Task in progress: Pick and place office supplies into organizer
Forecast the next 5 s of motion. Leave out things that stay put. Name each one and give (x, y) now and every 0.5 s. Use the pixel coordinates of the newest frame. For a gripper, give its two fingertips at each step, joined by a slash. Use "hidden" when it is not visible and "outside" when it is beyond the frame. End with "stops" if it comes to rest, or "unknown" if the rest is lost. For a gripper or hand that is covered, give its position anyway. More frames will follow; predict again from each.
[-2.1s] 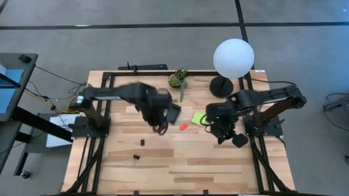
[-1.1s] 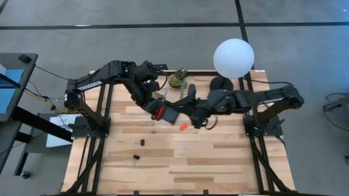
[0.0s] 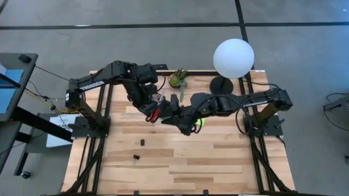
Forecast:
red-handled scissors: (156, 109) (155, 107) (155, 106) (154, 105) (154, 105) (154, 105) (156, 105) (153, 96) (150, 90) (152, 92) (154, 95)
robot's left gripper: (149, 116)/(149, 116) (148, 113)/(148, 113) (148, 112)/(148, 112) (148, 110)/(148, 110) (148, 109)/(148, 109) (149, 110)/(149, 110) (149, 106)/(150, 107) (143, 80)/(144, 81) (132, 74)/(134, 76) stops
robot's right gripper: (162, 123)/(158, 118) (165, 118)/(162, 114) (158, 117)/(156, 113) (158, 113)/(155, 108) (157, 112)/(155, 109) (155, 110)/(155, 109) (157, 108)/(157, 106) (153, 96)/(153, 94) (150, 84)/(151, 83) (156, 88)/(156, 87) (156, 93)/(157, 91)

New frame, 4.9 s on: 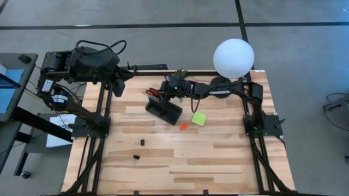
robot's left gripper: (132, 73)/(133, 75) (132, 74)/(133, 75) (134, 81)/(135, 82) (138, 92)/(139, 94) (136, 93)/(138, 95) (141, 98)/(143, 99) (142, 98)/(143, 100) (141, 98)/(142, 100) (141, 98)/(142, 100) (141, 101)/(142, 103) (141, 104)/(142, 106)
robot's right gripper: (156, 93)/(157, 91) (154, 91)/(156, 85) (189, 121)/(187, 118) (203, 123)/(202, 121) (199, 108)/(198, 106) (200, 113)/(199, 111) (198, 113)/(198, 112) (200, 123)/(199, 122) (202, 124)/(201, 122) (197, 107)/(198, 105) (199, 110)/(200, 109)

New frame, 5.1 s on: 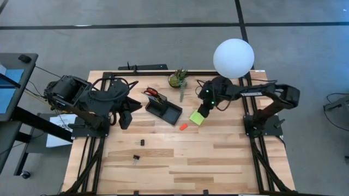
green sticky note pad: (197, 118) (197, 118) (197, 118) (197, 118) (198, 119) (200, 121) (202, 123) (204, 125) (203, 125) (201, 124) (197, 125)
robot's right gripper: (198, 112)/(199, 111) (195, 112)/(196, 110) (196, 111)/(198, 107) (193, 113)/(195, 109) (195, 116)/(197, 112) (201, 115)/(203, 111) (203, 118)/(206, 115) (204, 119)/(206, 115) (203, 122)/(205, 118) (200, 123)/(202, 120) (197, 121)/(197, 121)

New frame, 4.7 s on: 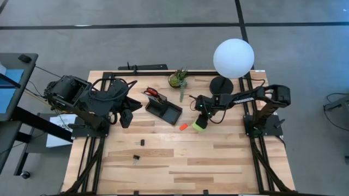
green sticky note pad: (200, 124) (195, 125) (188, 119) (179, 109) (174, 111) stops
robot's right gripper: (200, 123)/(201, 121) (196, 121)/(196, 121) (194, 117)/(194, 117) (183, 102)/(183, 102) (176, 109)/(176, 109) (174, 109)/(176, 107) (183, 130)/(183, 126) (185, 131)/(184, 127) (183, 126)/(181, 123) (181, 128)/(178, 124) (183, 127)/(179, 122)

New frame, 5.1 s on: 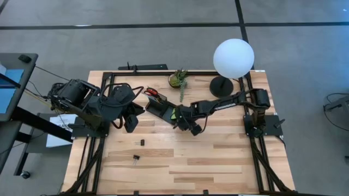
robot's left gripper: (143, 109)/(145, 111) (143, 109)/(145, 111) (143, 109)/(145, 111) (144, 109)/(145, 111) (144, 109)/(146, 111) (151, 115)/(152, 117) (158, 130)/(159, 132) (157, 128)/(159, 130) (172, 122)/(173, 124) (176, 121)/(177, 123) (182, 131)/(183, 134)
robot's right gripper: (184, 126)/(180, 122) (184, 128)/(179, 124) (187, 128)/(182, 125) (187, 132)/(187, 131) (183, 133)/(183, 132) (178, 137)/(178, 137) (192, 136)/(190, 133) (211, 127)/(210, 124) (236, 127)/(233, 123) (240, 148)/(237, 145) (231, 150)/(228, 146)

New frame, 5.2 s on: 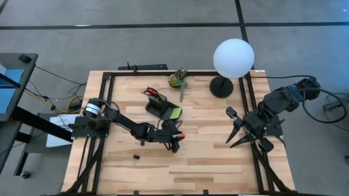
orange eraser: (181, 136) (181, 136) (181, 136) (182, 136) (181, 136) (181, 136) hidden hidden hidden hidden (154, 109)
robot's left gripper: (183, 133)/(185, 137) (180, 134)/(183, 138) (177, 138)/(180, 142) (179, 134)/(182, 138) (178, 139)/(180, 142) (178, 138)/(179, 140) (155, 114)/(156, 115) (153, 105)/(154, 106) (155, 106)/(159, 109) (157, 101)/(160, 105) (134, 115)/(137, 119)

